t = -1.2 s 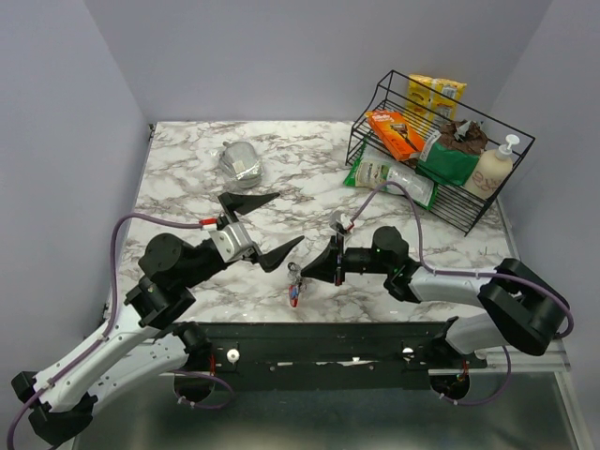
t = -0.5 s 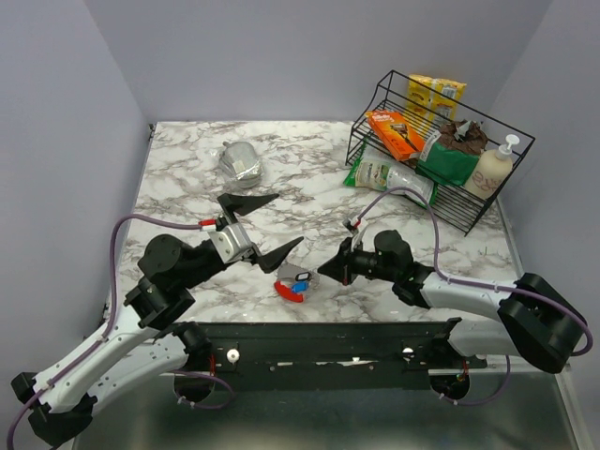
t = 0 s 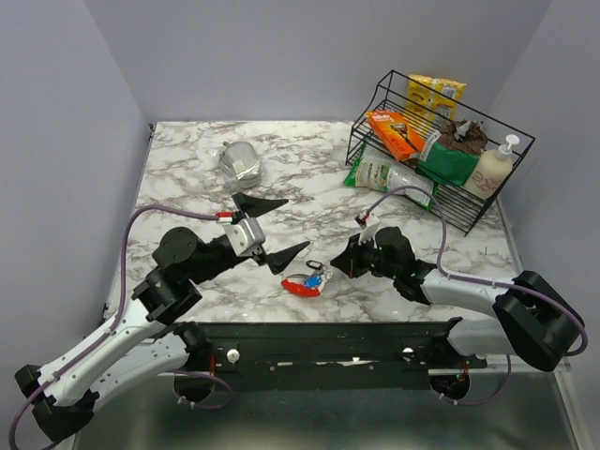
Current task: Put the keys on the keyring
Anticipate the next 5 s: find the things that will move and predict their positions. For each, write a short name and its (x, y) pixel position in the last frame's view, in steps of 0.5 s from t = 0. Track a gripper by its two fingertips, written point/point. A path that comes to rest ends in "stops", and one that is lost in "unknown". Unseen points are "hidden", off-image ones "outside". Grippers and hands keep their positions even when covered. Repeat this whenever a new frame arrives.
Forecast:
robot's left gripper: (290, 202)/(310, 240) (296, 206)/(314, 244) (297, 207)/(315, 244) (303, 212)/(320, 247) (310, 215)/(327, 248) (304, 220)/(324, 246) (288, 226)/(314, 244) (275, 227)/(302, 239) (245, 226)/(274, 228) (210, 225)/(239, 213) (202, 233)/(229, 216)
robot's right gripper: (332, 261)/(332, 261) (340, 258)/(341, 258) (344, 249)/(349, 247) (347, 238)/(367, 232) (347, 234)/(371, 227) (348, 234)/(374, 227) (348, 235)/(375, 229) (353, 233)/(381, 229) (360, 230)/(390, 228) (369, 225)/(400, 226) (388, 211)/(418, 217)

